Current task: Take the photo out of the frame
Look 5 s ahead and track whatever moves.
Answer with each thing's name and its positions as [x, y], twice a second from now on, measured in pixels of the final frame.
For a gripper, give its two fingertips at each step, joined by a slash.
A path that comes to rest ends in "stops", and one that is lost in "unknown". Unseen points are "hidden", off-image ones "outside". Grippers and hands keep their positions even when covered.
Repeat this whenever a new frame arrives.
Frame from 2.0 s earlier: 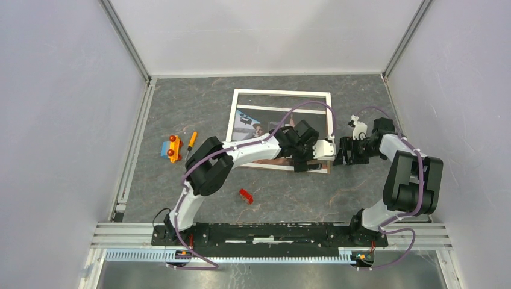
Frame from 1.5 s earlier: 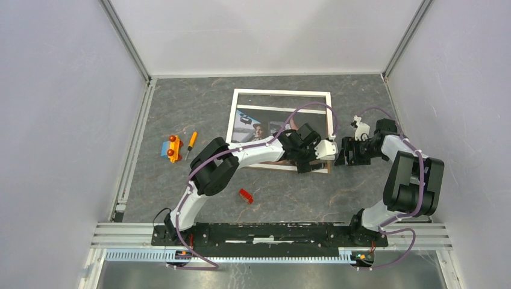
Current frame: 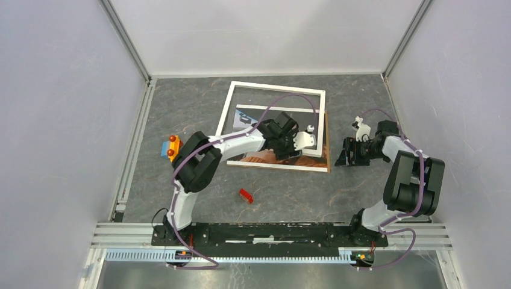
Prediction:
robot's left gripper: [286, 146]/[288, 158] [290, 159]/[290, 168] [300, 164]/[300, 174] [300, 165]/[300, 169] [300, 162]/[300, 164] [298, 160]/[298, 162] [297, 156]/[298, 169] [301, 152]/[302, 169] [300, 154]/[301, 168] [300, 157]/[301, 165] [301, 157]/[301, 163]
robot's right gripper: [335, 164]/[347, 164] [328, 168]/[335, 168] [327, 171]/[333, 171] [326, 170]/[333, 171] [324, 171]/[331, 171] [321, 168]/[326, 171] stops

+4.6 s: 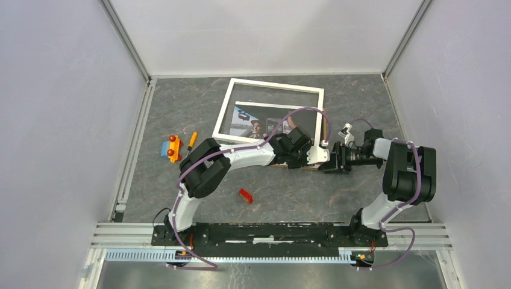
printed photo: [277, 135] [277, 134] [277, 134] [276, 133] [276, 133] [275, 133] [276, 134] [277, 137] [270, 129] [258, 91] [256, 83]
robot's left gripper: [300, 157]/[301, 165] [301, 157]/[301, 163] [300, 156]/[301, 162] [301, 153]/[302, 165] [300, 154]/[301, 167] [300, 153]/[302, 166] [284, 156]/[286, 164] [279, 158]/[279, 158] [275, 153]/[275, 153] [239, 76]/[239, 76] [259, 79]/[259, 79]
robot's right gripper: [318, 168]/[324, 171] [318, 167]/[323, 170] [316, 163]/[321, 166] [316, 159]/[320, 162] [319, 161]/[319, 161] [315, 159]/[315, 159] [316, 161]/[316, 161] [316, 160]/[317, 163] [325, 148]/[331, 151] [331, 147]/[339, 151] [332, 145]/[342, 148]

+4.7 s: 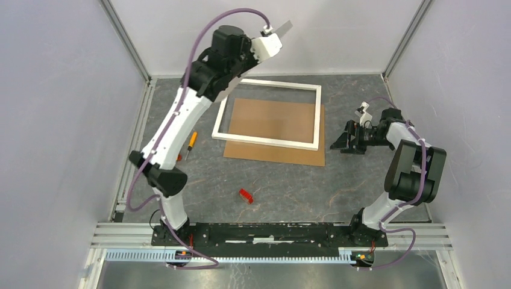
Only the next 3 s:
white picture frame: [270, 113] [270, 113] [270, 114] [270, 117] [271, 119] [271, 122] [272, 126]
printed photo: [251, 64] [262, 100] [266, 108] [269, 113] [271, 119] [271, 123] [272, 127]
robot's left gripper: [246, 54]/[246, 54] [269, 108]/[269, 108] [275, 124]/[275, 124] [271, 130]/[271, 139] [276, 137]/[276, 146] [278, 141]/[280, 153] [279, 128]/[287, 146]
robot's right gripper: [331, 147]/[341, 150] [333, 145]/[343, 147] [333, 145]/[343, 147] [333, 145]/[343, 147] [333, 145]/[343, 148] [333, 145]/[343, 148] [338, 129]/[349, 129]

